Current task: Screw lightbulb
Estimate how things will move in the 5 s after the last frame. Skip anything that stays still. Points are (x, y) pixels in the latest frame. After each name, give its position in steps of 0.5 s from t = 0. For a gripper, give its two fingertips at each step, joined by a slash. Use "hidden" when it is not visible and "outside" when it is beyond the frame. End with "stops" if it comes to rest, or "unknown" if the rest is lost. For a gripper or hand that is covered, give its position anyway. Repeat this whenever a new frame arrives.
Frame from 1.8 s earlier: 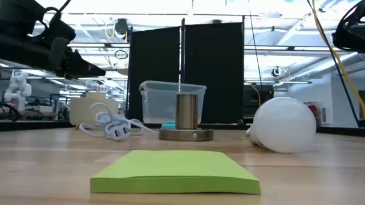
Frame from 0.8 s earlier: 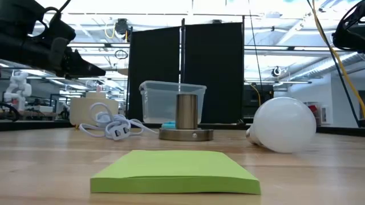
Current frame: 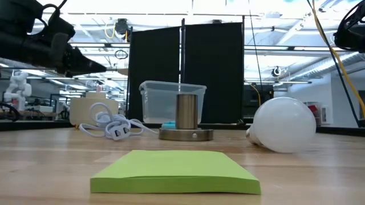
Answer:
white light bulb: (283, 125) (283, 125) (283, 125) (283, 125) (283, 125) (283, 125) (278, 125) (273, 124) (267, 124) (260, 124) (259, 124)
robot's left gripper: (106, 69)/(106, 69) (108, 45)/(108, 45) (110, 53)/(110, 53) (105, 41)/(105, 41) (111, 47)/(111, 47) (118, 56)/(118, 56) (117, 56)/(117, 56) (118, 57)/(118, 57) (117, 63)/(117, 63) stops
robot's right gripper: outside (310, 14)/(310, 14) (260, 2)/(260, 2) outside outside (223, 17)/(249, 32) (252, 65)/(296, 74) (253, 109)/(299, 105) (239, 118)/(287, 114) (232, 134)/(281, 131) (235, 129)/(282, 126)

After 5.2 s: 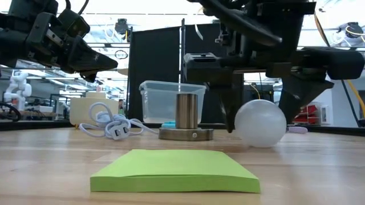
white light bulb: (260, 124) (271, 123) (264, 83) (215, 43) (197, 36) (191, 37) (189, 44) (191, 56) (191, 58) (189, 66) (188, 69)
robot's right gripper: (233, 129)/(280, 126) (249, 131)/(291, 127) (252, 95)/(288, 88) (193, 39)/(221, 45) (192, 27)/(214, 40) (175, 21)/(199, 40) (177, 33)/(203, 49) (179, 47)/(205, 60) (179, 46)/(205, 59) (176, 57)/(203, 70) (173, 55)/(204, 70)

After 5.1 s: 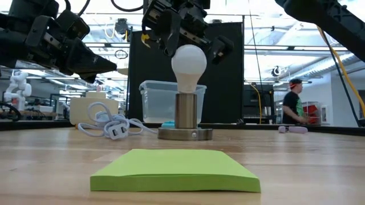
bundled white power cord: (112, 125) (112, 125) (113, 125) (122, 125) stops
robot's left gripper: (115, 66)/(115, 66) (115, 66)/(115, 66) (115, 66)/(115, 66) (115, 66)/(115, 66) (115, 68)/(115, 68) (115, 68)/(115, 68) (115, 69)/(115, 69) (115, 69)/(115, 69) (117, 65)/(117, 65) (126, 41)/(126, 41) (153, 63)/(152, 62)
robot's right gripper: (173, 56)/(203, 70) (173, 56)/(203, 71) (171, 58)/(201, 72) (172, 65)/(201, 76) (172, 67)/(203, 77) (169, 62)/(199, 72) (177, 19)/(202, 32) outside outside (238, 47)/(238, 47) (215, 52)/(215, 52)

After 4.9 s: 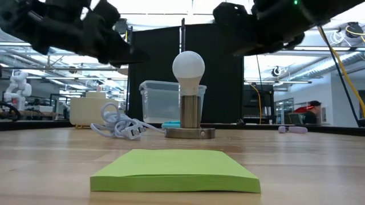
robot's left gripper: (151, 59)/(150, 57) (159, 63)/(158, 62) (163, 52)/(163, 52) (180, 77)/(180, 77) (181, 75)/(180, 75) (180, 77)/(180, 77) (178, 84)/(178, 84) (178, 84)/(178, 84) (172, 88)/(172, 88) (159, 60)/(159, 60) (158, 51)/(158, 51)
robot's right gripper: (221, 53)/(221, 53) (196, 47)/(196, 47) (176, 41)/(176, 41) (188, 62)/(188, 62) (188, 65)/(188, 65) (188, 66)/(188, 66) (187, 69)/(187, 69) (188, 74)/(188, 74) (203, 80)/(203, 80) (226, 71)/(226, 71) (224, 61)/(224, 61)

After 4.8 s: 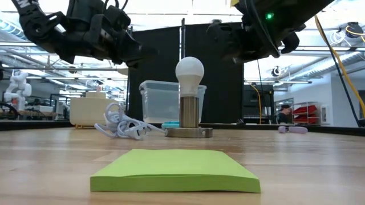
robot's left gripper: (157, 51)/(157, 51) (158, 51)/(158, 51) (158, 46)/(158, 46) (166, 27)/(166, 27) (158, 24)/(158, 24) (138, 37)/(138, 37) (145, 54)/(145, 54) (152, 62)/(152, 62) (163, 61)/(163, 61) (168, 62)/(168, 62) (177, 69)/(177, 69)
robot's right gripper: (228, 62)/(228, 62) (220, 59)/(220, 59) outside outside (238, 4)/(238, 4) (250, 38)/(250, 38) (236, 50)/(236, 50) (214, 58)/(214, 58) (206, 63)/(206, 63) (206, 66)/(206, 66) (207, 67)/(207, 67)

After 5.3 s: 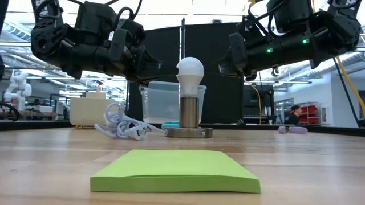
robot's left gripper: (177, 70)/(177, 70) (178, 71)/(178, 71) (177, 76)/(177, 76) (176, 81)/(176, 81) (175, 80)/(175, 80) (176, 66)/(176, 66) (177, 69)/(177, 69) (177, 74)/(177, 74) (177, 79)/(177, 79) (176, 82)/(176, 82) (169, 80)/(169, 80)
robot's right gripper: (207, 68)/(207, 68) (204, 69)/(204, 69) (204, 73)/(204, 73) (203, 73)/(203, 73) (204, 73)/(204, 73) (204, 74)/(204, 74) (203, 73)/(203, 73) (203, 72)/(203, 72) (203, 70)/(203, 70) (206, 78)/(206, 78) (207, 74)/(207, 74)

